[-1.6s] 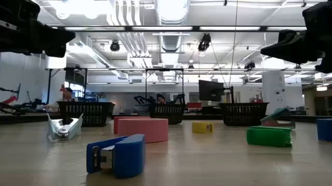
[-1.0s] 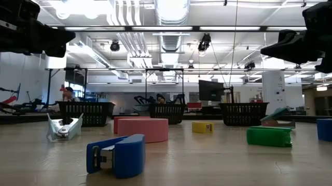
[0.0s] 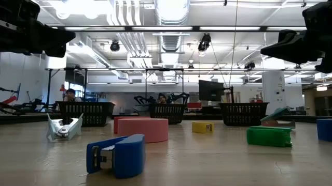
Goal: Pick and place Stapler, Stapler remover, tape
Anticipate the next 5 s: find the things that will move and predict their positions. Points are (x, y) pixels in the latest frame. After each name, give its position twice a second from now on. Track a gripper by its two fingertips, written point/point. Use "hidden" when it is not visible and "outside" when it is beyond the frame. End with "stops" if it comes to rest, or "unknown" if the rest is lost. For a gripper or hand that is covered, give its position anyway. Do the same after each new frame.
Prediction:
robot's left gripper: (74, 41)/(74, 41) (74, 41)/(74, 41) (74, 41)/(74, 41) (74, 42)/(74, 42) (74, 41)/(74, 41) (74, 41)/(74, 41) (74, 42)/(74, 42) (74, 42)/(74, 42) (74, 38)/(74, 38) (75, 25)/(75, 25) (84, 29)/(83, 27)
robot's right gripper: (261, 53)/(261, 53) (261, 53)/(261, 53) (261, 53)/(261, 53) (261, 53)/(261, 53) (261, 53)/(261, 53) (261, 53)/(261, 53) (261, 53)/(261, 53) (261, 53)/(261, 53) (261, 51)/(261, 51) (258, 34)/(258, 34) (261, 16)/(261, 16)

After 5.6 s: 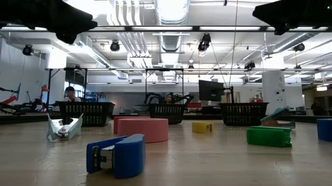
blue stapler: (116, 156) (116, 156) (116, 156) (116, 156) (116, 156) (116, 156) (116, 156) (116, 156) (122, 153) (131, 148) (144, 111)
robot's left gripper: (100, 32)/(96, 26) (117, 39)/(111, 32) (142, 49)/(136, 43) (140, 46)/(119, 37) (151, 72)/(116, 66) (144, 84)/(99, 82) (146, 104)/(95, 106) (154, 99)/(105, 102) (162, 126)/(112, 131) (155, 144)/(108, 147) (142, 145)/(124, 146)
robot's right gripper: (253, 11)/(251, 15) (237, 21)/(235, 24) (221, 30)/(219, 33) (212, 42)/(211, 44) (210, 41)/(208, 42) (210, 48)/(209, 49) stops

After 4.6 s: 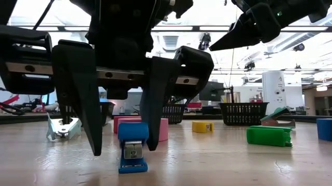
blue stapler: (133, 147) (146, 102) (160, 57) (123, 79) hidden hidden hidden hidden hidden hidden hidden
yellow stapler: (202, 127) (202, 127) (202, 127) (202, 127) (202, 127) (202, 127) (202, 127) (202, 127) (209, 127) (214, 126) (215, 127)
robot's left gripper: (154, 144)/(108, 147) (142, 144)/(125, 144) (169, 59)/(162, 58) (125, 81)/(124, 81) (91, 101)/(92, 101) (92, 102)/(93, 104) (95, 98)/(96, 101) (101, 92)/(103, 94) stops
robot's right gripper: (210, 50)/(209, 50) (210, 50)/(209, 50) (210, 50)/(209, 50) (210, 50)/(209, 50) (210, 50)/(209, 50) (207, 44)/(207, 46) (207, 49)/(207, 56) (189, 92)/(191, 95) (186, 111)/(193, 112) (195, 131)/(203, 127) (209, 134)/(212, 130)

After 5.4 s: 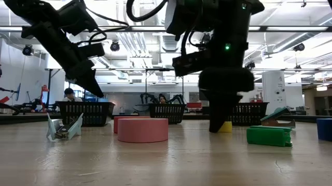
yellow stapler: (221, 127) (220, 127) (206, 116) (164, 99) (131, 79) (121, 70) (120, 70) (118, 71) (112, 74) (99, 86) (88, 97)
robot's left gripper: (100, 94)/(102, 95) (100, 94)/(102, 95) (101, 94)/(103, 95) (119, 72)/(116, 65) (123, 60)/(119, 54) (121, 67)/(119, 63) (120, 67)/(120, 66) (120, 67)/(120, 66) (117, 74)/(117, 74) (92, 87)/(92, 87) (90, 98)/(92, 99)
robot's right gripper: (221, 136)/(220, 131) (228, 139)/(226, 134) (221, 134)/(220, 133) (161, 102)/(162, 102) (125, 80)/(127, 80) (117, 71)/(119, 72) (117, 71)/(119, 71) (117, 72)/(122, 72) (143, 90)/(148, 87) (159, 97)/(164, 95) (156, 96)/(161, 93)

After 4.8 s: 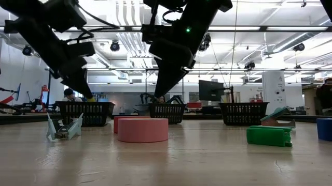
robot's left gripper: (90, 96)/(91, 96) (93, 96)/(96, 97) (96, 94)/(99, 95) (121, 72)/(121, 68) (123, 67)/(121, 63) (122, 66)/(119, 62) (135, 88)/(137, 83) (142, 104)/(146, 101) (147, 84)/(143, 85) (149, 103)/(136, 110) (150, 118)/(135, 125)
robot's right gripper: (157, 96)/(162, 94) (154, 95)/(159, 92) (154, 94)/(159, 92) (154, 94)/(159, 92) (141, 87)/(148, 86) (169, 83)/(173, 83) (204, 89)/(206, 90) (209, 82)/(210, 85) stops

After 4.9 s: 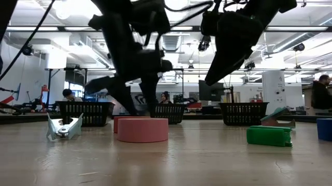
black staple remover: hidden hidden hidden (151, 90) (157, 97) hidden hidden hidden hidden hidden hidden
robot's left gripper: (153, 113)/(138, 120) (146, 125)/(132, 130) (139, 123)/(134, 125) (160, 84)/(157, 86) (163, 94)/(162, 96) (155, 107)/(155, 109) (159, 95)/(157, 99) (128, 61)/(117, 57) (77, 94)/(47, 94) (70, 114)/(42, 116) (66, 133)/(41, 138)

